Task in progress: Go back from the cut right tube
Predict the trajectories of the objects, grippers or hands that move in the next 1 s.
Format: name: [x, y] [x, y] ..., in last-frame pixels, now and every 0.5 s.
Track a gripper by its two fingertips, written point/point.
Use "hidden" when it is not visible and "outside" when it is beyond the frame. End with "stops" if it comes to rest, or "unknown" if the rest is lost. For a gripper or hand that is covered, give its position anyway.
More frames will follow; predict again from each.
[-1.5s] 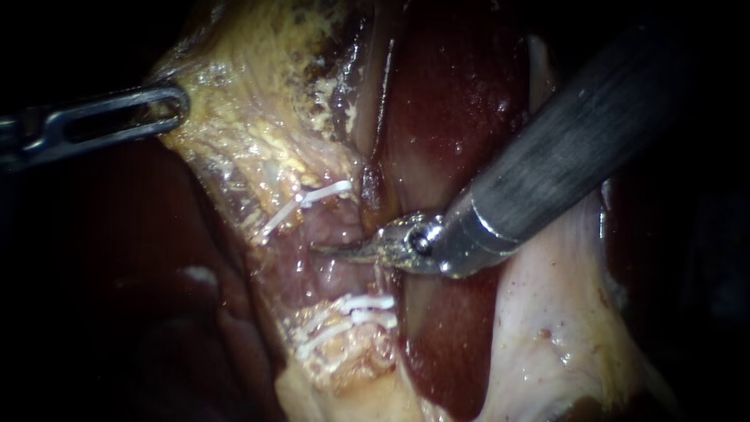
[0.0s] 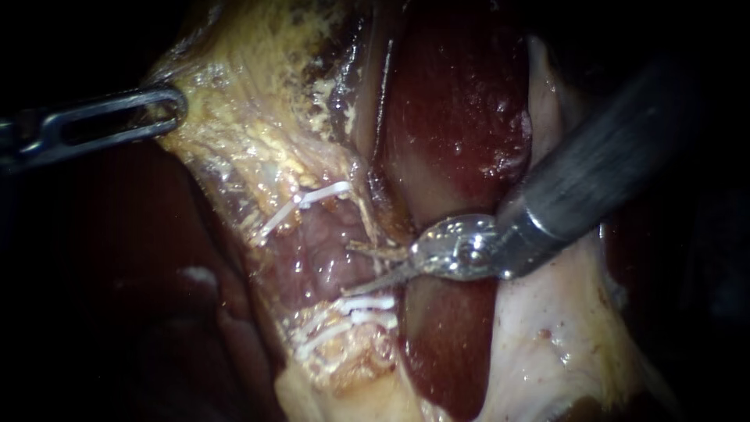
left gripper: [183, 100]/[185, 113] [183, 100]/[185, 113] [197, 106]/[199, 120]
right gripper: [347, 245]/[342, 293] [410, 228]/[414, 284] [442, 208]/[448, 267]

